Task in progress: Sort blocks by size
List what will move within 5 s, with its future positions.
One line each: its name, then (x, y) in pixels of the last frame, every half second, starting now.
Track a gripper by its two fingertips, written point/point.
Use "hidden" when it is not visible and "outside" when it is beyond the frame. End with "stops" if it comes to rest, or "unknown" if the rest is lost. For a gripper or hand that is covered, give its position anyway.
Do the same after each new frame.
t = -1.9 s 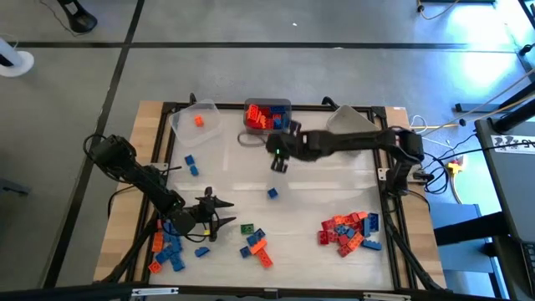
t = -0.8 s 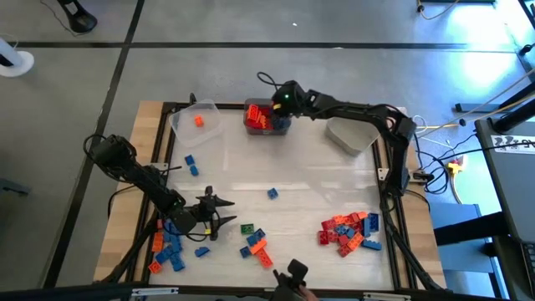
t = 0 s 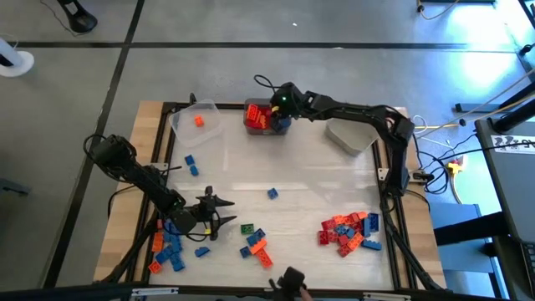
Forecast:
robot's right gripper: (269, 117)/(276, 107) (265, 164)/(268, 151) (270, 218)/(271, 204) (264, 257)/(264, 242) (266, 271)/(265, 257) (273, 261)/(271, 247) (276, 246)/(277, 232) (273, 240)/(280, 229) (274, 243)/(282, 232) (277, 245)/(282, 235) (282, 232)/(284, 223)

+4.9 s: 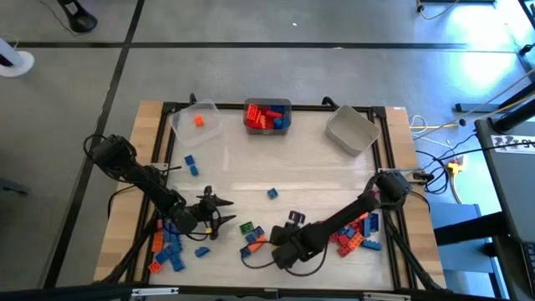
robot's left gripper: (234, 205)/(236, 216) (234, 205)/(236, 216) (234, 205)/(236, 216) (234, 205)/(236, 216) (234, 205)/(236, 216) (234, 205)/(236, 216) (234, 205)/(236, 216) (237, 208)/(239, 219) (243, 221)/(243, 234) stops
robot's right gripper: (281, 238)/(283, 230) (282, 195)/(284, 188) (280, 148)/(283, 142) (276, 111)/(280, 105) (275, 107)/(283, 100) (267, 141)/(274, 128) (258, 219)/(256, 200) (262, 254)/(257, 235) (260, 256)/(255, 238) (264, 261)/(259, 243) (266, 257)/(262, 240)

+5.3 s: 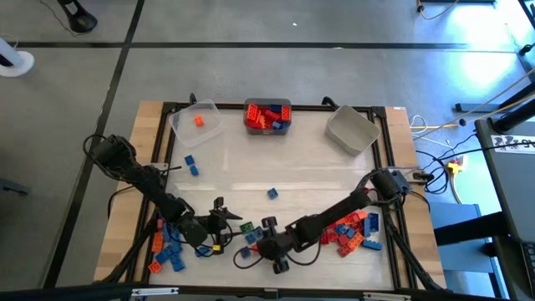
long orange brick: (259, 244) (263, 205) (267, 165) (272, 118) (272, 109) (272, 116) stops
robot's left gripper: (243, 220)/(243, 232) (243, 220)/(243, 232) (247, 210)/(248, 222) (251, 195)/(254, 206) (251, 194)/(254, 206) (251, 194)/(254, 206) (252, 198)/(255, 209) (253, 209)/(254, 221) (254, 215)/(254, 228) stops
robot's right gripper: (262, 252)/(260, 242) (267, 245)/(265, 237) (269, 173)/(270, 165) (272, 117)/(275, 111) (271, 113)/(275, 108) (269, 116)/(276, 107) (291, 145)/(297, 133) (319, 198)/(324, 185) (340, 219)/(347, 206) (362, 241)/(371, 229) (372, 248)/(378, 235)

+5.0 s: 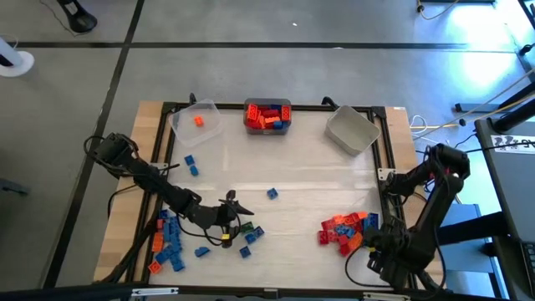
long blue brick: (371, 245) hidden hidden (343, 255) (316, 216) (286, 152) (283, 112) (284, 108) (285, 115) (285, 120) (285, 120)
robot's right gripper: (372, 248)/(378, 235) (369, 253)/(374, 240) (368, 252)/(372, 241) (369, 266)/(371, 262) (305, 217)/(307, 212) (280, 153)/(282, 148) (277, 112)/(280, 108) (279, 112)/(283, 110) (277, 112)/(285, 108) (295, 142)/(301, 132) (320, 207)/(326, 196)

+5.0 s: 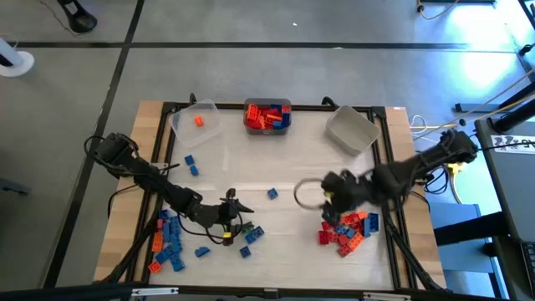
wide orange brick: (355, 241) (355, 241) hidden hidden hidden hidden hidden hidden hidden (317, 229) (293, 185)
robot's right gripper: (320, 207)/(326, 196) (348, 234)/(358, 228) (351, 248)/(360, 241) (350, 248)/(356, 237) (352, 255)/(358, 244) (348, 260)/(356, 250) (351, 256)/(363, 252) (350, 251)/(360, 248) (355, 258)/(361, 254) (318, 241)/(322, 235) (283, 189)/(287, 181)

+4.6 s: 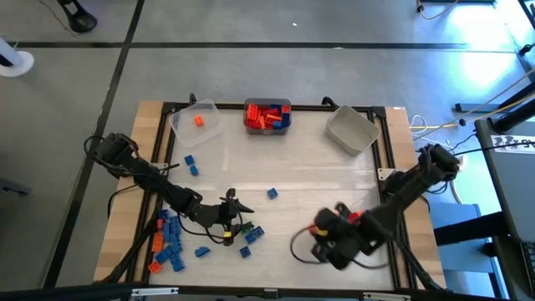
wide orange brick: (317, 229) (288, 174) (274, 129) (274, 108) (273, 111) (269, 120) stops
robot's left gripper: (254, 213)/(254, 225) (254, 213)/(254, 225) (253, 213)/(253, 225) (254, 212)/(253, 225) (254, 212)/(253, 224) (254, 212)/(253, 224) (257, 215)/(256, 228) (264, 219)/(263, 232) (267, 219)/(266, 232) (272, 221)/(271, 235) (271, 222)/(271, 235)
robot's right gripper: (310, 231)/(315, 224) (278, 177)/(282, 169) (267, 130)/(271, 124) (268, 111)/(272, 107) (268, 111)/(277, 104) (278, 140)/(285, 128) (313, 216)/(318, 203) (354, 234)/(364, 228) (365, 234)/(376, 230) (362, 233)/(372, 230) (361, 232)/(371, 229)

